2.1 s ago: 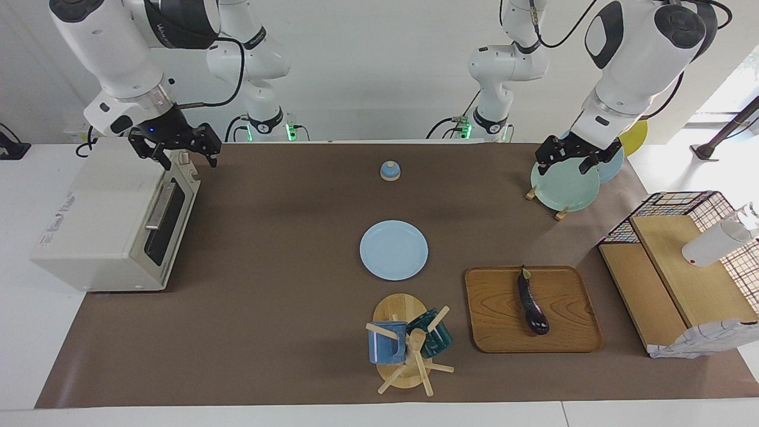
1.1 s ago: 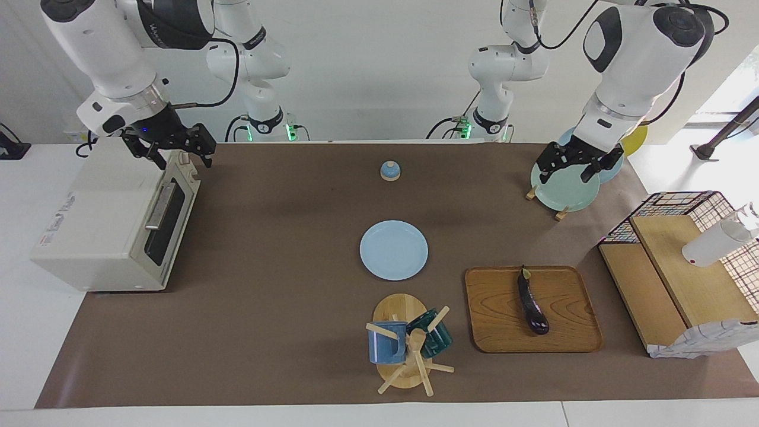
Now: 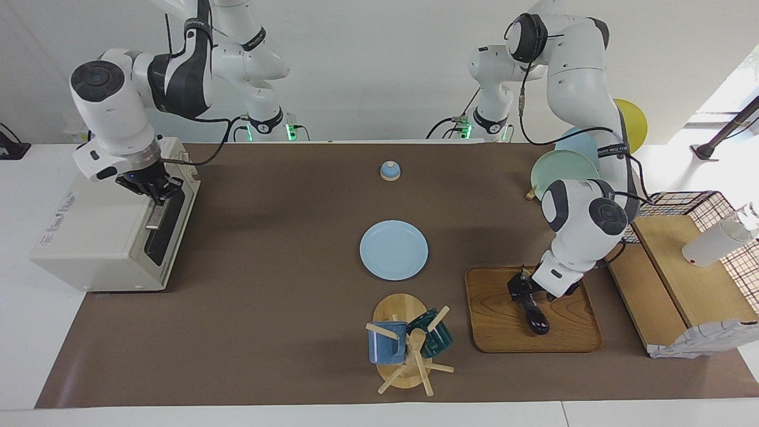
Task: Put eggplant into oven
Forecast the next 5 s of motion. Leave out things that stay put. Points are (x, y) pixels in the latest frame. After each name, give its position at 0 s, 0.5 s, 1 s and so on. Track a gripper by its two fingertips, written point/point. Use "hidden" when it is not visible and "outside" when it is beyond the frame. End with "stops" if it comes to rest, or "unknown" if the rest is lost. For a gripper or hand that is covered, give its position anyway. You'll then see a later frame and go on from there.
dark purple eggplant: (531, 304) (531, 304) (526, 294) (463, 260) (403, 237) (391, 238) stops
oven door with glass window: (170, 225) (170, 226) (182, 233) (197, 239) (204, 240) stops
robot's left gripper: (516, 300)/(549, 300) (514, 299)/(545, 300) (520, 295)/(531, 295) (452, 247)/(462, 247) (385, 227)/(394, 227) (383, 234)/(392, 235) (385, 239)/(408, 240) (453, 232)/(487, 232) (526, 214)/(562, 216) (530, 191)/(567, 193) (538, 174)/(578, 175)
robot's right gripper: (159, 203)/(160, 203) (163, 209)/(163, 209) (204, 220)/(204, 220) (235, 239)/(235, 239) (241, 245)/(241, 245) (268, 247)/(274, 247) (275, 238)/(309, 235) (317, 227)/(353, 226) (410, 237)/(443, 236) (417, 248)/(438, 248) (424, 247)/(437, 247)

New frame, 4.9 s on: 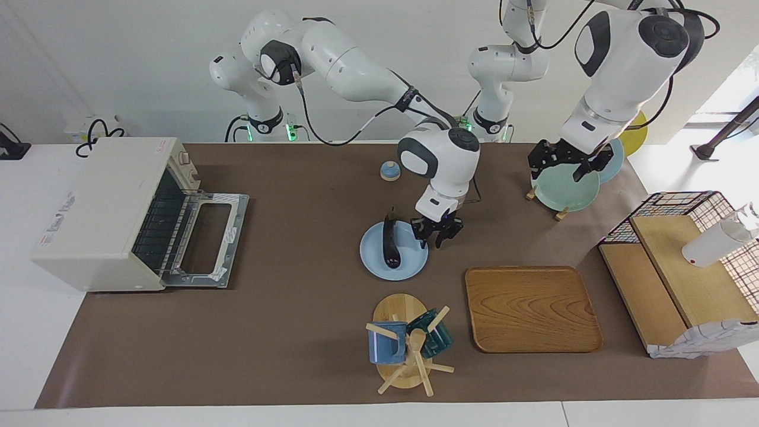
dark purple eggplant: (390, 242) (397, 241) (386, 242) (301, 239) (223, 233) (165, 224) (153, 224) (161, 224) (168, 223) stops
light blue plate: (394, 250) (398, 249) (386, 250) (311, 245) (234, 233) (179, 223) (165, 224) stops
robot's left gripper: (537, 176)/(576, 177) (539, 175)/(579, 176) (542, 175)/(581, 176) (549, 176)/(588, 176) (552, 175)/(591, 176) stops
robot's right gripper: (423, 248)/(437, 247) (427, 247)/(431, 247) (416, 249)/(417, 249) (349, 241)/(349, 241) (253, 225)/(253, 225) (211, 214)/(212, 214) (200, 218)/(201, 218) (195, 220)/(204, 220) (245, 225)/(246, 225) (253, 242)/(253, 242) (247, 241)/(247, 241)

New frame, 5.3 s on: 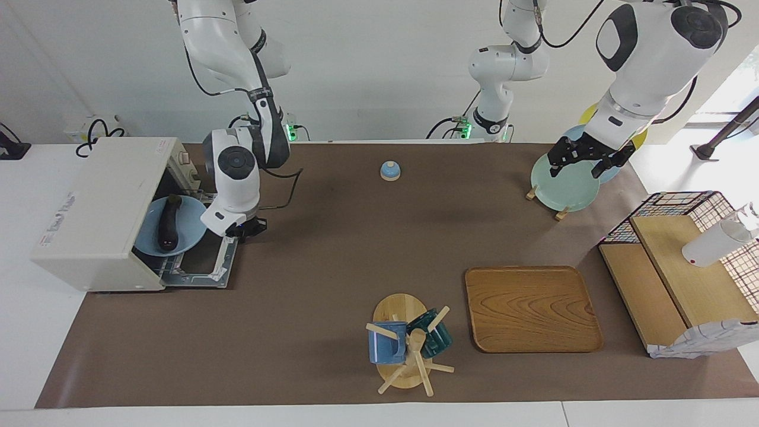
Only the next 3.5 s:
light blue plate: (170, 225) (161, 223) (144, 224) stops
oven door with glass window: (205, 241) (194, 237) (169, 227) stops
robot's right gripper: (241, 241)/(241, 241) (224, 233)/(225, 233) (158, 213)/(159, 213) (155, 206)/(179, 203) (148, 175)/(194, 169) (164, 172)/(208, 168) stops

